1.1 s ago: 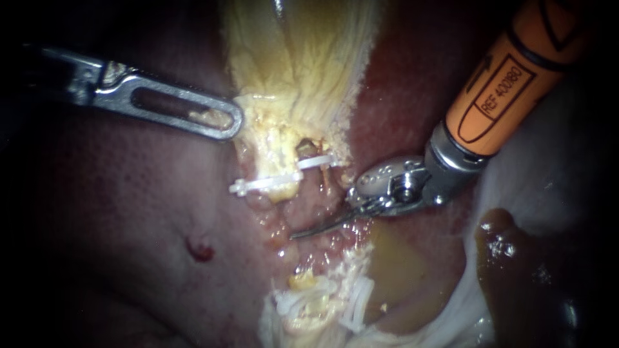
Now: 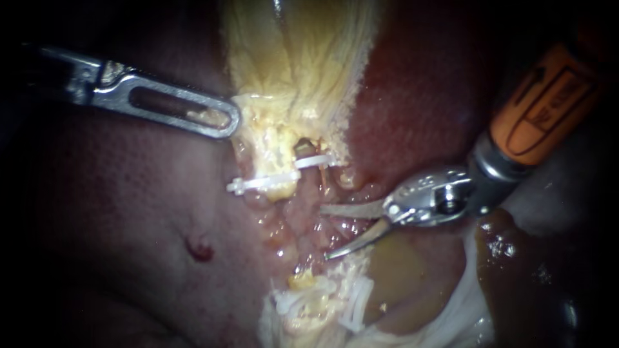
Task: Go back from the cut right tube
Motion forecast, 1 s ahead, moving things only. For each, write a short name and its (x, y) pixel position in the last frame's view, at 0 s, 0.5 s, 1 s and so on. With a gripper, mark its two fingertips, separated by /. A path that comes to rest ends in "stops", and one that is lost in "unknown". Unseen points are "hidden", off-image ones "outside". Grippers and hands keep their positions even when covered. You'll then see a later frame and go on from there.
left gripper (fenestrated forceps): (239, 120)/(237, 125) (243, 121)/(241, 125) (271, 133)/(269, 139)
right gripper (curved scissors): (320, 209)/(324, 258) (375, 180)/(380, 235) (393, 173)/(398, 229)

